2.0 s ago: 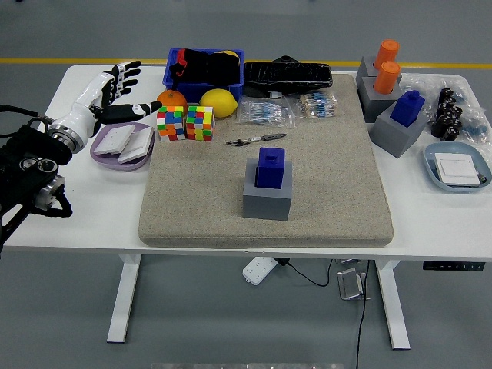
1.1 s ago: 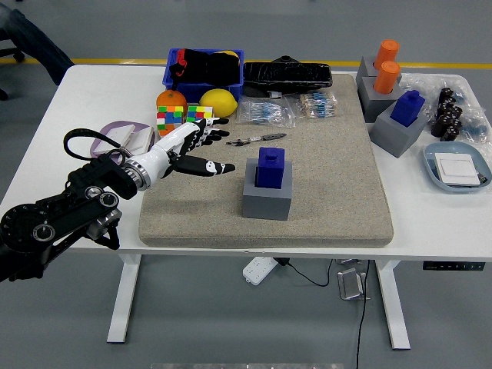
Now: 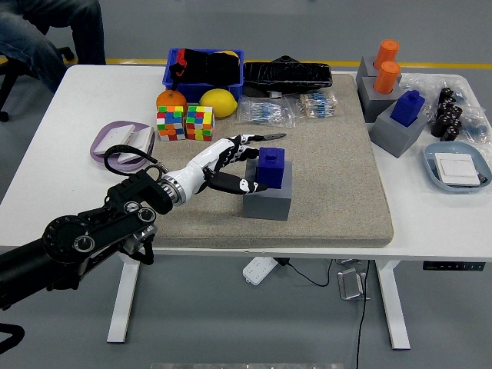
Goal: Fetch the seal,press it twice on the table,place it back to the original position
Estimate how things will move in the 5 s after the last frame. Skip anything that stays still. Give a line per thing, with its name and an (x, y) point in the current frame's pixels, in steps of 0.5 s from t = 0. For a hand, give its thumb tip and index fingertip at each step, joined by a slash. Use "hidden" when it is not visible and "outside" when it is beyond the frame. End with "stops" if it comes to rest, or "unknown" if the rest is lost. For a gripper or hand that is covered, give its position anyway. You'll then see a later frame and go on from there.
dark blue square seal: (271, 168) (275, 170) (275, 169) (275, 169) (275, 169) (274, 168) (270, 160) (273, 152) (266, 132) (228, 140) (213, 160)
black and white robot hand: (267, 187)/(264, 138) (275, 188)/(271, 138) (278, 181)/(273, 132) (281, 180)/(276, 131) (281, 178)/(276, 130) (278, 175)/(274, 131) (276, 164)/(269, 122) (277, 154)/(271, 113) (270, 135)/(261, 91) (234, 144)/(229, 102) (219, 162)/(214, 125)

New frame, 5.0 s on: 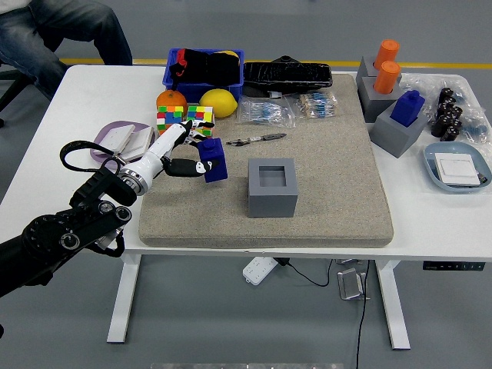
dark blue square seal: (213, 160) (209, 171) (210, 177) (211, 176) (216, 164) (231, 146) (262, 151) (277, 155) (277, 159) (275, 164) (277, 166)
black and white robot hand: (219, 162)/(214, 125) (215, 175)/(210, 138) (216, 179)/(211, 143) (218, 180)/(212, 145) (222, 168)/(217, 130) (237, 151)/(234, 110) (268, 157)/(268, 114) (284, 161)/(286, 117) (284, 166)/(286, 123) (283, 170)/(286, 128) (284, 173)/(288, 131)

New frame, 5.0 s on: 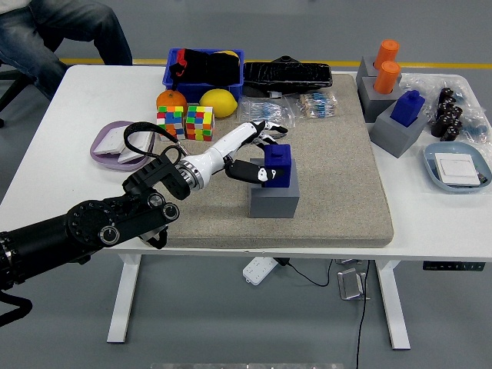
black and white robot hand: (284, 173)/(288, 131) (286, 169)/(291, 127) (284, 172)/(290, 130) (283, 173)/(289, 131) (282, 174)/(287, 133) (280, 175)/(286, 134) (278, 176)/(284, 135) (278, 177)/(284, 136) (277, 178)/(284, 134) (278, 177)/(281, 128) (263, 122)/(251, 93)

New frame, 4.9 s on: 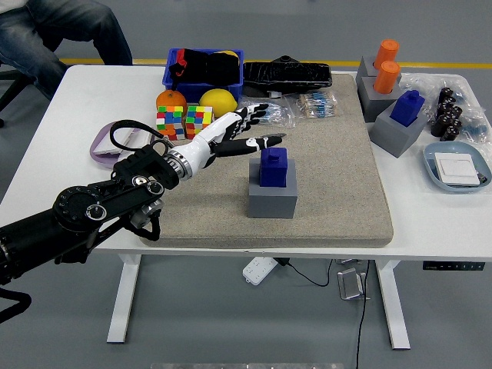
black and white robot hand: (281, 139)/(268, 105) (189, 52)/(181, 42) (114, 73)/(90, 42) (75, 84)/(47, 51) (66, 80)/(38, 48) (68, 77)/(40, 45) (66, 73)/(38, 41) (63, 70)/(36, 39) (62, 69)/(35, 38) (59, 72)/(32, 42) (64, 70)/(38, 41)

